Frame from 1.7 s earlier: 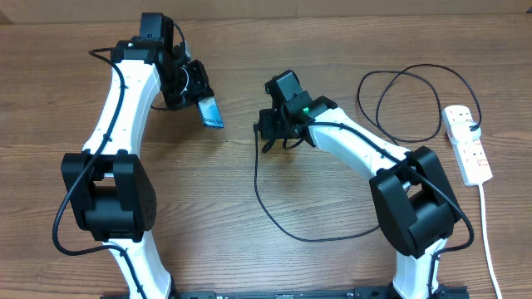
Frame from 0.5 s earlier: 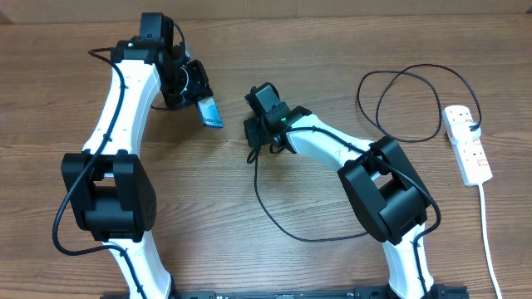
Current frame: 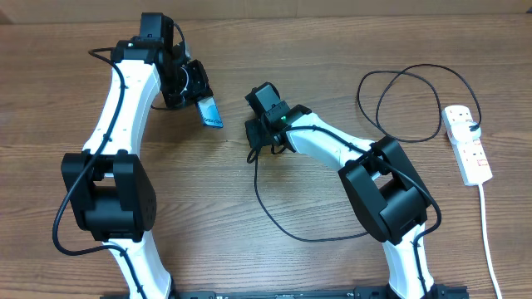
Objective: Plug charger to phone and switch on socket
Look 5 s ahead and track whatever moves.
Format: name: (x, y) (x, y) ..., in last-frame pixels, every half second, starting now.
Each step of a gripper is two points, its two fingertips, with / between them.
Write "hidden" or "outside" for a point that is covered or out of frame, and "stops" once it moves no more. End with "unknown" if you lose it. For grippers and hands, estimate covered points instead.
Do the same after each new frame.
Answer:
Galaxy S24+ phone: (201, 90) (202, 89) (203, 88) (203, 88) (203, 88) (207, 88) (213, 89) stops
black charger cable plug: (256, 129) (264, 134) (272, 140) (271, 147) (268, 149) (266, 151) (262, 155) (286, 154) (316, 153) (325, 156) (327, 159)
robot's left gripper: (209, 95)/(209, 95) (209, 95)/(209, 95) (211, 94)/(211, 93) (211, 94)/(211, 93) (211, 94)/(211, 93) (211, 94)/(211, 93) (222, 88)/(222, 88) (226, 86)/(226, 86) (227, 82)/(227, 82) stops
robot's right gripper: (257, 135)/(260, 134) (259, 135)/(259, 135) (274, 151)/(274, 151) (272, 158)/(272, 157) (269, 161)/(269, 160) (267, 160)/(267, 160) (257, 165)/(257, 165) (279, 154)/(279, 154) (322, 157)/(322, 157) (328, 165)/(330, 165) (327, 171)/(327, 171)

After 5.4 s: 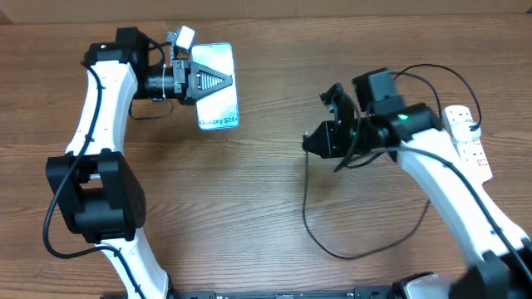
Galaxy S24+ phone: (215, 86) (229, 91) (244, 86) (259, 87) (273, 88) (274, 80) (272, 70) (269, 61) stops
black charger cable plug: (306, 141) (284, 153) (278, 145) (275, 142) (272, 139) (271, 134) (270, 127) (269, 121) (269, 118) (269, 115) (268, 113)
robot's left gripper: (233, 81)/(233, 81) (246, 85)/(246, 85) (260, 81)/(260, 81) (288, 84)/(288, 84) (294, 85)/(294, 85) (293, 80)/(293, 80) (284, 71)/(284, 71) (286, 58)/(286, 58) stops
robot's right gripper: (304, 148)/(304, 148) (285, 161)/(285, 161) (280, 152)/(280, 152) (274, 157)/(274, 157) (272, 148)/(272, 148) (271, 139)/(271, 139) (270, 130)/(270, 130) (270, 129)/(270, 129) (269, 124)/(269, 124) (269, 121)/(269, 121) (269, 119)/(269, 119)

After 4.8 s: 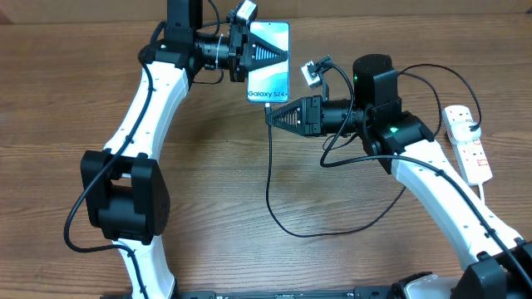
Galaxy S24+ phone: (269, 62) (269, 62) (268, 61) (265, 60) (264, 58) (262, 58) (255, 55) (241, 51) (233, 50) (236, 51) (239, 52)
black charger cable plug: (269, 113) (268, 112) (267, 112) (265, 110) (260, 108) (260, 107) (267, 109) (301, 136) (332, 155) (348, 161) (348, 166)
robot's left gripper: (286, 59)/(286, 59) (286, 59)/(286, 58) (285, 58)/(285, 58) (282, 57)/(282, 57) (281, 56)/(281, 55) (280, 55)/(280, 55) (275, 53)/(275, 53) (251, 45)/(251, 45) (250, 46)/(250, 46) (256, 48)/(256, 48) (259, 49)/(259, 49)
robot's right gripper: (269, 120)/(269, 120) (269, 119)/(269, 119) (269, 118)/(269, 118) (267, 114)/(267, 114) (261, 113)/(261, 113) (261, 112)/(261, 112) (265, 106)/(265, 106) (281, 133)/(281, 133) (348, 159)/(348, 159) (355, 181)/(355, 181) (345, 180)/(355, 182)

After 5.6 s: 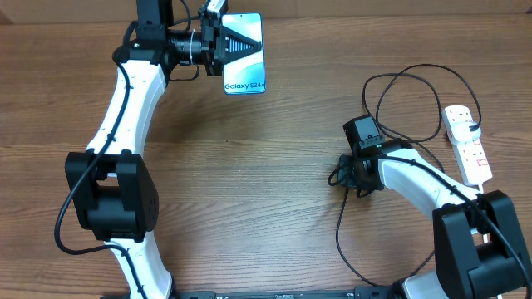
Galaxy S24+ phone: (244, 53) (244, 53) (244, 53) (244, 53) (246, 52) (257, 56) (268, 60) (273, 62) (274, 63) stops
black charger cable plug: (347, 173) (347, 173) (347, 173) (327, 170) (289, 147) (281, 137) (274, 127) (271, 121) (271, 118) stops
robot's left gripper: (259, 49)/(259, 49) (259, 50)/(259, 49) (259, 50)/(259, 49) (259, 50)/(259, 49) (262, 48)/(262, 48) (275, 52)/(275, 52) (285, 57)/(285, 56) (290, 59)/(290, 59) (290, 60)/(290, 59) (293, 61)/(293, 61) (295, 61)/(295, 61)
robot's right gripper: (348, 180)/(354, 181) (350, 180)/(352, 180) (350, 181)/(351, 181) (323, 175)/(323, 175) (285, 150)/(285, 150) (275, 129)/(275, 129) (270, 128)/(270, 128) (270, 126)/(270, 126) (273, 119)/(273, 119) stops

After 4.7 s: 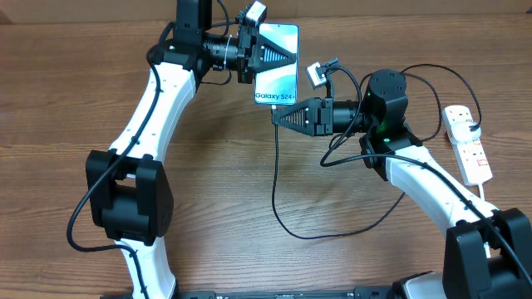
robot's right gripper: (274, 118)/(274, 118) (274, 121)/(274, 121) (274, 121)/(274, 121) (274, 118)/(274, 118) (276, 116)/(276, 116) (278, 115)/(278, 115) (271, 113)/(271, 113) (270, 111)/(270, 111) (274, 112)/(274, 112) (284, 96)/(287, 102) (282, 120)/(280, 125)

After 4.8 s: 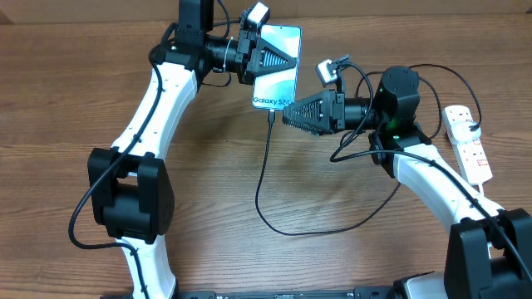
Galaxy S24+ phone: (277, 67) (280, 70) (274, 71) (283, 75) (288, 78) (289, 78) (289, 77) (288, 77) (288, 76) (287, 80) (287, 81)
black charger cable plug: (272, 116) (274, 120) (269, 118) (277, 123) (280, 126) stops
robot's left gripper: (294, 65)/(294, 65) (297, 68)/(297, 68) (292, 68)/(292, 68) (299, 72)/(299, 72) (307, 77)/(307, 76) (307, 77)/(307, 77) (307, 77)/(307, 76) (306, 77)/(306, 77) (306, 76)/(306, 76) (305, 79)/(305, 79) (306, 81)/(306, 81)
robot's right gripper: (285, 114)/(284, 118) (279, 121)/(278, 127) (294, 116)/(300, 129) (306, 124)/(312, 124) (279, 135)/(285, 133) (279, 131)/(283, 130) (280, 131)/(281, 131) (280, 131)/(280, 131) (279, 130)/(279, 130) (285, 128)/(285, 128) (287, 119)/(292, 127)

